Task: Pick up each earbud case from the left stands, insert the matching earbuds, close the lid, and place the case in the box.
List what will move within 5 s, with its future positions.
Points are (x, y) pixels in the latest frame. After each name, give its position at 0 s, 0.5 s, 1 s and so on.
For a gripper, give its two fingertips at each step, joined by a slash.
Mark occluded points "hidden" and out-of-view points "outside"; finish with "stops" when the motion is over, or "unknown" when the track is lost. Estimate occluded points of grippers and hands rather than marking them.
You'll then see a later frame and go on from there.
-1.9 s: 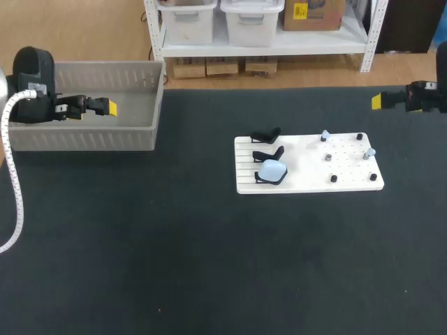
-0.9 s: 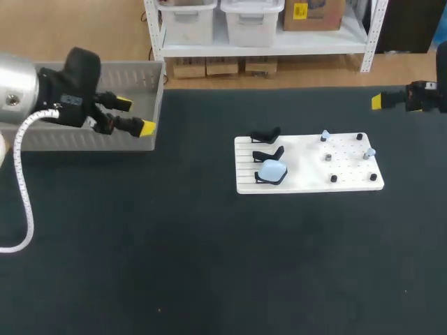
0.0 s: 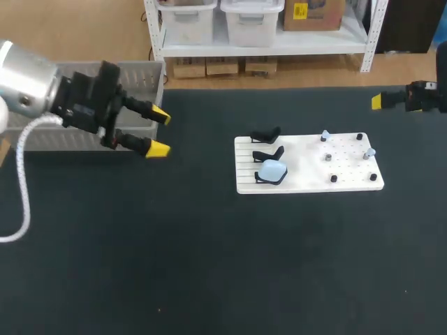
robot's left gripper: (167, 120)/(167, 149) (203, 136)/(202, 165) (230, 142)/(230, 173) (248, 151)/(248, 178) (259, 159)/(259, 184) (265, 158)/(265, 181) (267, 161)/(267, 180) (270, 162)/(269, 179) stops

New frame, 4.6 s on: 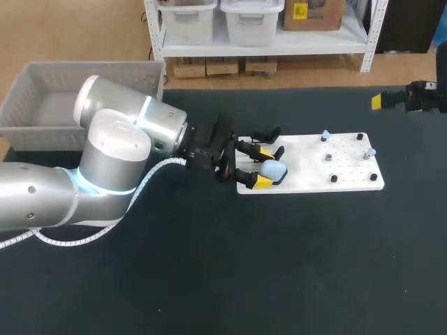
light blue earbud case: (273, 170) (273, 170) (272, 168) (261, 152) (255, 142) stops
robot's left gripper: (272, 161)/(270, 183) (272, 166)/(271, 179) (270, 167)/(270, 175) (263, 154)/(263, 162) (255, 141)/(254, 149) stops
robot's right gripper: (374, 105)/(406, 107) (374, 105)/(406, 107) (374, 105)/(406, 107) (374, 105)/(406, 107) (374, 105)/(406, 107) (374, 105)/(406, 107) (352, 116)/(382, 111) (326, 148)/(352, 135) (286, 156)/(312, 141) (266, 157)/(293, 145) (257, 153)/(284, 143)

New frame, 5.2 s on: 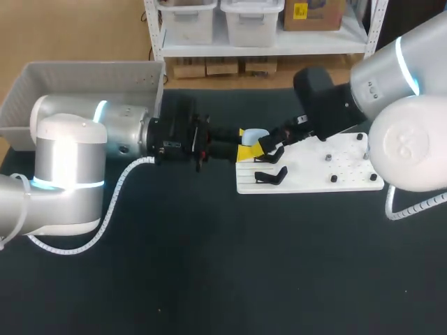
robot's right gripper: (256, 152)/(282, 142) (255, 148)/(282, 139) (257, 142)/(284, 134) (270, 119)/(298, 110) (311, 110)/(340, 96) (346, 133)/(378, 114) (359, 146)/(392, 129) (364, 149)/(380, 138) (365, 157)/(381, 146) (364, 160)/(378, 150) (364, 161)/(377, 152)

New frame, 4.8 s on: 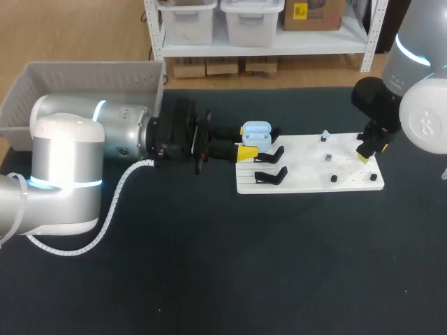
light blue earbud: (369, 153) hidden hidden hidden hidden hidden (331, 140) (321, 141) (318, 142) (296, 141) (276, 133)
robot's right gripper: (364, 160)/(377, 151) (365, 160)/(377, 151) (364, 160)/(376, 151) (368, 158)/(373, 154) (367, 156)/(372, 152) (355, 139)/(362, 135) (324, 145)/(334, 144) (315, 145)/(325, 145) (313, 147)/(323, 147) (289, 144)/(298, 147) (272, 135)/(281, 138)

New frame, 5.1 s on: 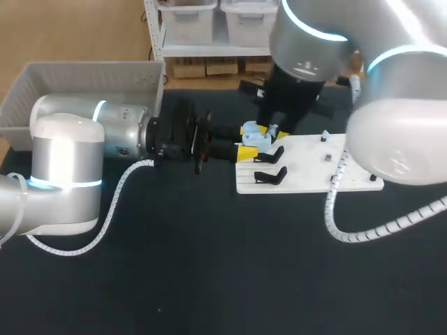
light blue earbud: (272, 131) (265, 130) (261, 129) (263, 130) (263, 134) stops
robot's right gripper: (268, 133)/(277, 136) (257, 127)/(267, 130) (257, 130)/(267, 133) (259, 133)/(268, 136) (259, 134)/(268, 136) (248, 116)/(289, 126) (307, 116)/(345, 122) (321, 123)/(351, 127) (322, 130)/(342, 133) (319, 131)/(338, 135) (319, 133)/(335, 137)

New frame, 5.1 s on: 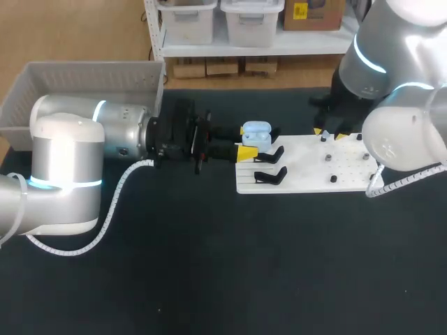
light blue earbud: (325, 135) (325, 135) (325, 135) (325, 135) (325, 134) (326, 127) (327, 109) (308, 107) (276, 125) (262, 130) (256, 132)
robot's right gripper: (320, 134)/(335, 137) (321, 135)/(333, 138) (321, 136)/(332, 139) (321, 136)/(332, 139) (323, 137)/(330, 139) (322, 129)/(329, 130) (321, 107)/(329, 107) (304, 106)/(312, 104) (270, 128)/(278, 125) (257, 132)/(264, 128) (250, 134)/(257, 130)

